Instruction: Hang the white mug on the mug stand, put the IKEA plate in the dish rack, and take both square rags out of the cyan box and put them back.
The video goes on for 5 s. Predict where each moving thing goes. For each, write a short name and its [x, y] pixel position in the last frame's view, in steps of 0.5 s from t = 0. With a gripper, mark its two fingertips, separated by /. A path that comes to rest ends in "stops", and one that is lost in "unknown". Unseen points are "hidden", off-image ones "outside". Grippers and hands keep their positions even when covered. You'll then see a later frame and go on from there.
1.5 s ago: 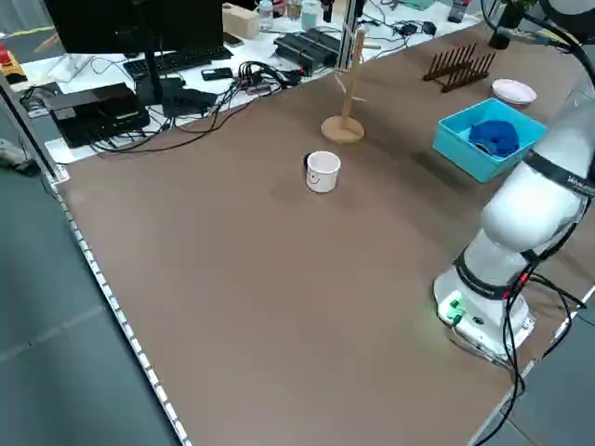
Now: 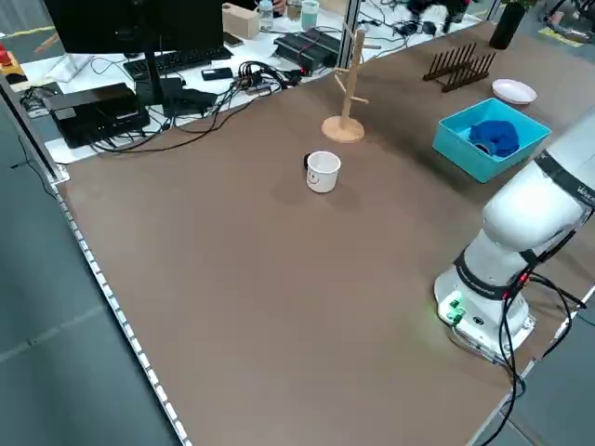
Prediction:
white mug: [322, 172] [322, 172] [322, 172] [322, 172] [322, 172] [322, 172] [322, 171] [319, 144] [315, 111] [319, 91] [325, 76]
pale pink plate: [514, 91] [514, 91] [514, 91] [514, 91] [514, 91] [514, 91] [514, 91] [515, 81] [517, 68] [519, 46] [522, 22]
robot's left gripper: [442, 32]/[413, 32] [480, 67]/[453, 67] [408, 68]/[384, 75] [348, 93]/[327, 103] [317, 139]/[296, 148] [324, 165]/[306, 173] [314, 172]/[309, 174] [305, 153]/[304, 154] [303, 109]/[301, 110] [301, 83]/[300, 84] [310, 70]/[308, 71]
robot's right gripper: outside [549, 21]/[539, 26] [542, 50]/[534, 55] [529, 70]/[521, 75] [524, 75]/[516, 81] [520, 78]/[514, 83] [518, 83]/[514, 85] [515, 83]/[515, 83] [523, 64]/[523, 64] [542, 19]/[542, 19] outside

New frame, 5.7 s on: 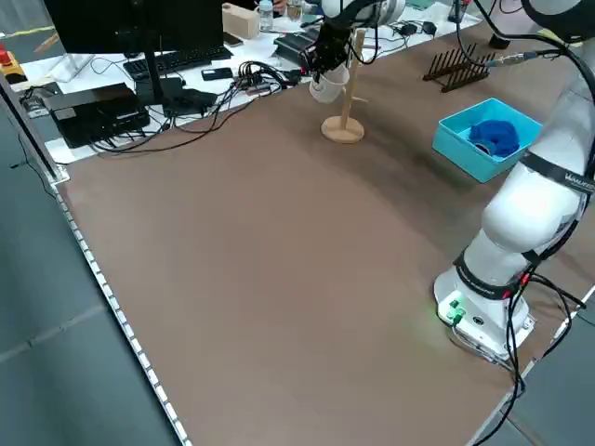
white mug: [329, 83] [332, 86] [335, 89] [337, 91] stops
pale pink plate: [510, 12] [504, 19] [497, 25] [491, 31] [487, 35] [484, 43] [482, 50] stops
blue rag with grey edge: [485, 146] [485, 146] [485, 146] [485, 146] [485, 146] [485, 146] [485, 146] [485, 146] [485, 146] [480, 130] [475, 114]
robot's left gripper: [317, 79]/[315, 79] [330, 83]/[329, 83] [341, 86]/[339, 86] [349, 81]/[336, 82] [364, 68]/[338, 69] [424, 56]/[397, 60] [483, 86]/[456, 88] [495, 121]/[470, 123] [496, 151]/[472, 150] [477, 152]/[468, 152] [479, 116]/[476, 116]
robot's right gripper: outside outside/[512, 1] [508, 3]/[508, 3] [504, 7]/[504, 8] [501, 12]/[501, 12] [498, 17]/[497, 18] [496, 21]/[495, 22] [494, 26]/[493, 28] [497, 23]/[490, 30] [501, 17]/[484, 36] [496, 23]/[477, 40]

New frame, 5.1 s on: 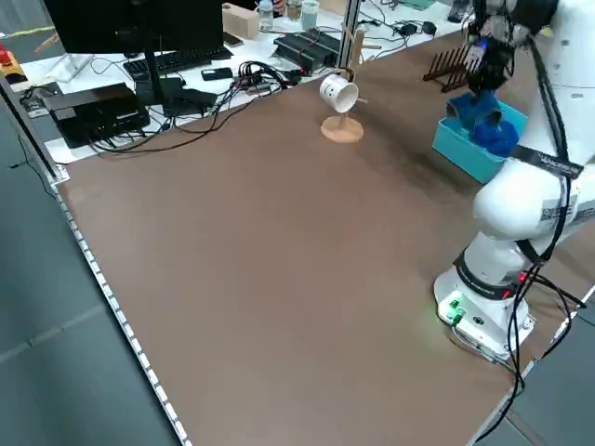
blue rag with grey edge: [474, 111] [427, 129] [379, 148] [338, 176] [302, 211] [277, 234] [298, 211] [324, 194] [353, 182] [344, 194] [317, 212]
dark blue rag: [495, 137] [495, 137] [495, 137] [495, 137] [495, 137] [495, 137] [495, 137] [495, 136] [495, 134] [503, 100] [508, 78]
robot's left gripper: [475, 106]/[472, 105] [430, 82]/[428, 82] [377, 128]/[375, 128] [341, 183]/[339, 183] [303, 209]/[301, 210] [267, 239]/[264, 239] [288, 215]/[285, 216] [342, 184]/[340, 185] [365, 176]/[363, 176] [343, 193]/[341, 194] [305, 226]/[302, 227]
robot's right gripper: [498, 18]/[479, 35] outside outside outside [532, 22]/[521, 25] [521, 71]/[506, 74] [521, 105]/[505, 109] [512, 127]/[497, 132] [505, 133]/[500, 135] [512, 92]/[511, 93] [524, 46]/[523, 46]

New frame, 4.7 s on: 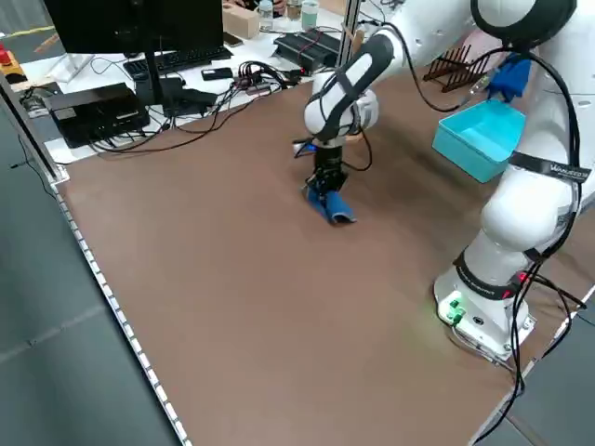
blue rag with grey edge: [330, 204] [309, 216] [287, 229] [344, 172] [400, 116] [437, 98] [460, 106] [482, 114] [474, 137] [474, 144] [476, 147]
dark blue rag: [509, 78] [507, 79] [506, 79] [512, 80] [519, 81] [519, 84] [514, 87] [509, 91] [510, 71] [513, 80] [515, 95]
robot's left gripper: [328, 204]/[326, 205] [288, 240]/[285, 241] [285, 222]/[282, 223] [335, 157]/[332, 158] [406, 101]/[404, 101] [448, 80]/[445, 81] [464, 88]/[462, 89] [481, 111]/[479, 112] [478, 118]/[471, 121] [473, 106]/[463, 112] [431, 54]/[415, 61]
robot's right gripper: [519, 64]/[518, 64] [523, 46]/[523, 46] [516, 68]/[515, 69] [523, 77]/[522, 77] [535, 74]/[535, 75] [516, 81]/[516, 81] [505, 87]/[505, 87] [505, 84]/[505, 84] [527, 56]/[527, 56] [540, 60]/[540, 60] [540, 80]/[540, 80]

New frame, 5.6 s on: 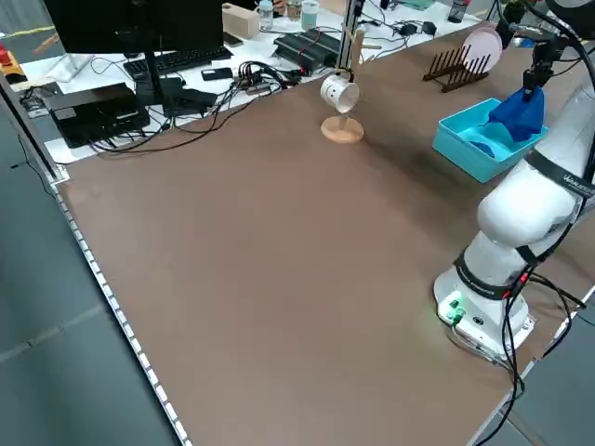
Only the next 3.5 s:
dark blue rag: [519, 114] [511, 123] [503, 132] [495, 140] stops
robot's left gripper: [382, 7]/[359, 13] [361, 3]/[334, 10] [357, 6]/[328, 12] stops
robot's right gripper: [527, 101]/[526, 101] [523, 95]/[511, 96] [527, 32]/[513, 32] outside outside stops

